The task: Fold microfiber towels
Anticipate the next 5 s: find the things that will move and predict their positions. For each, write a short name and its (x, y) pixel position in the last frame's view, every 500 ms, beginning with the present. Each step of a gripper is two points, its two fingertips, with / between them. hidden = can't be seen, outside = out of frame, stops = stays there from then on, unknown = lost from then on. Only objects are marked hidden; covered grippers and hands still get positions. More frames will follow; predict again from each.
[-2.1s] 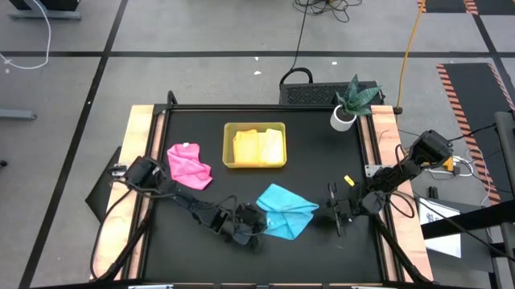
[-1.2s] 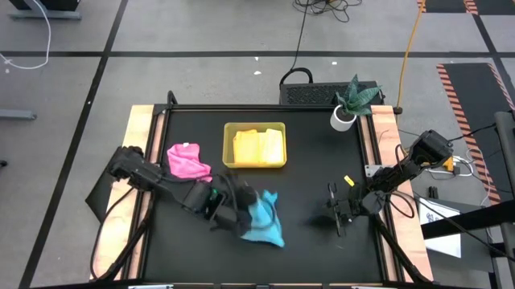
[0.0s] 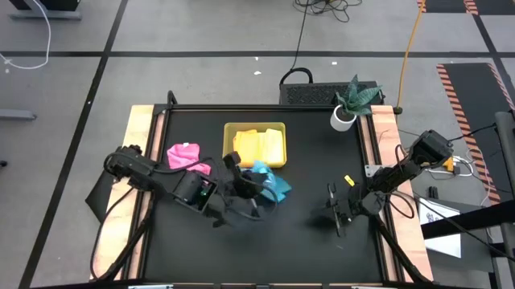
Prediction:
blue microfiber towel: (265, 183) (274, 201) (264, 182) (265, 177) (264, 177) (263, 177) (264, 179) (277, 199) (290, 221) (285, 212) (282, 210)
left gripper: (249, 171)/(250, 173) (241, 144)/(242, 145) (258, 159)/(259, 161) (260, 164)/(261, 166) (260, 164)/(261, 166) (260, 164)/(261, 166) (259, 172)/(260, 175) (257, 188)/(257, 190) (254, 186)/(255, 188) (254, 178)/(255, 180) (254, 192)/(255, 194)
right gripper: (311, 210)/(314, 224) (311, 210)/(314, 224) (311, 210)/(314, 224) (305, 214)/(308, 228) (292, 195)/(290, 208) (283, 183)/(282, 191) (285, 182)/(285, 185) (310, 186)/(310, 188) (328, 178)/(328, 181) (319, 169)/(319, 172) (317, 184)/(317, 186)

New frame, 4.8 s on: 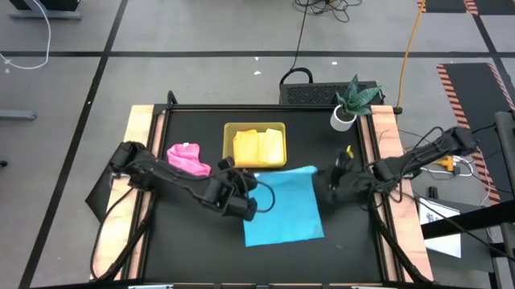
blue microfiber towel: (283, 208) (281, 212) (281, 214) (281, 215) (282, 216) (282, 218) (282, 219) (282, 219) (282, 219) (282, 219) (287, 218)
left gripper: (254, 179)/(255, 181) (253, 210)/(254, 213) (253, 222)/(253, 225) (251, 228)/(251, 231) (250, 234)/(250, 237) (249, 239)/(249, 242) (249, 239)/(249, 241) (247, 236)/(251, 245) (249, 230)/(253, 241) (255, 214)/(258, 226) (258, 217)/(261, 229)
right gripper: (316, 170)/(316, 173) (319, 204)/(319, 206) (319, 216)/(319, 218) (319, 222)/(319, 225) (319, 229)/(319, 231) (319, 233)/(319, 235) (318, 235)/(318, 238) (317, 233)/(319, 241) (318, 235)/(321, 242) (317, 234)/(320, 242) (319, 223)/(321, 233)

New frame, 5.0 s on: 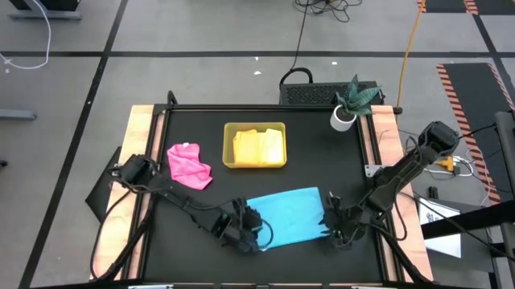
blue microfiber towel: (287, 218) (288, 218) (286, 221) (286, 224) (286, 226) (289, 226) (291, 225) (286, 224) (285, 222) (279, 222) (277, 221)
left gripper: (258, 217)/(261, 229) (251, 209)/(253, 219) (249, 213)/(251, 220) (250, 219)/(251, 225) (252, 225)/(253, 230) (260, 227)/(261, 231) (267, 230)/(268, 233) (255, 224)/(257, 227) (250, 224)/(252, 227) (245, 225)/(246, 228) (243, 224)/(245, 229)
right gripper: (319, 223)/(321, 233) (320, 212)/(322, 219) (311, 198)/(312, 202) (305, 191)/(306, 194) (302, 189)/(303, 192) (298, 189)/(299, 191) (294, 189)/(295, 191) (281, 180)/(282, 182) (283, 194)/(284, 197) (294, 209)/(295, 211) (298, 210)/(299, 212)

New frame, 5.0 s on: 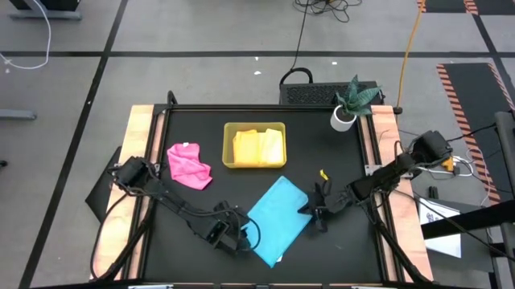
blue microfiber towel: (277, 221) (282, 217) (282, 217) (285, 220) (289, 224) (289, 224) (290, 225) (290, 225) (282, 212) stops
left gripper: (243, 224)/(245, 229) (249, 236)/(250, 246) (257, 227)/(259, 238) (265, 232)/(268, 243) (274, 230)/(279, 243) (275, 205)/(280, 217) (266, 198)/(270, 211) (264, 201)/(269, 217) (261, 195)/(265, 212) (263, 216)/(263, 230) (265, 237)/(262, 249)
right gripper: (298, 210)/(299, 212) (303, 197)/(304, 199) (306, 192)/(308, 199) (309, 187)/(311, 198) (309, 189)/(311, 200) (308, 197)/(310, 203) (306, 196)/(308, 201) (299, 187)/(303, 195) (300, 181)/(304, 195) (302, 187)/(305, 198) (303, 192)/(306, 202)

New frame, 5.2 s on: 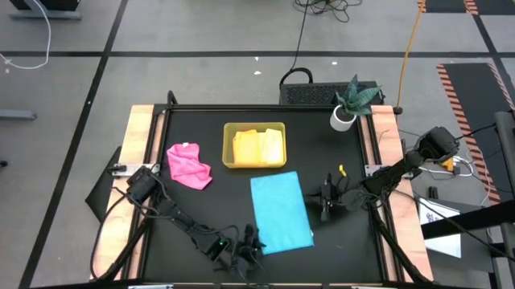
blue microfiber towel: (282, 212) (281, 211) (281, 210) (278, 209) (280, 212) (282, 216) (284, 221) (287, 228) (287, 223) stops
left gripper: (266, 245)/(262, 256) (267, 245)/(265, 250) (268, 240)/(267, 242) (262, 232)/(262, 234) (262, 238)/(262, 241) (262, 245)/(262, 247) (264, 250)/(264, 253) (268, 239)/(268, 242) (267, 217)/(267, 219) (268, 212)/(268, 214) (268, 210)/(268, 213)
right gripper: (304, 194)/(307, 203) (307, 210)/(309, 219) (312, 235)/(314, 245) (307, 235)/(308, 239) (307, 239)/(308, 242) (307, 242)/(308, 245) (308, 245)/(310, 247) (311, 233)/(312, 235) (307, 212)/(308, 215) (306, 209)/(307, 211) (306, 208)/(307, 210)

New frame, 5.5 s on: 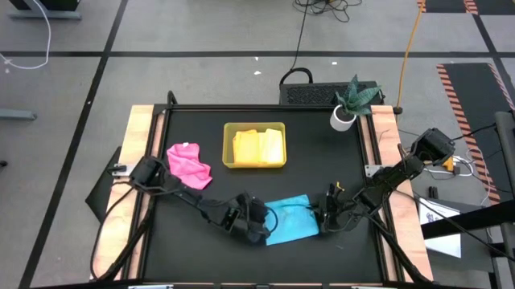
left gripper: (268, 209)/(268, 211) (266, 207)/(266, 210) (264, 203)/(264, 206) (264, 202)/(265, 206) (263, 204)/(264, 210) (262, 206)/(264, 214) (264, 216)/(269, 226) (268, 228)/(278, 238) (267, 223)/(274, 232) (266, 220)/(273, 229) (267, 226)/(279, 237)
right gripper: (306, 206)/(307, 209) (304, 208)/(305, 210) (303, 199)/(304, 201) (304, 198)/(305, 201) (304, 199)/(306, 202) (303, 199)/(307, 203) (309, 206)/(307, 226) (311, 206)/(305, 228) (311, 209)/(307, 231) (310, 211)/(308, 232) (311, 209)/(307, 224)

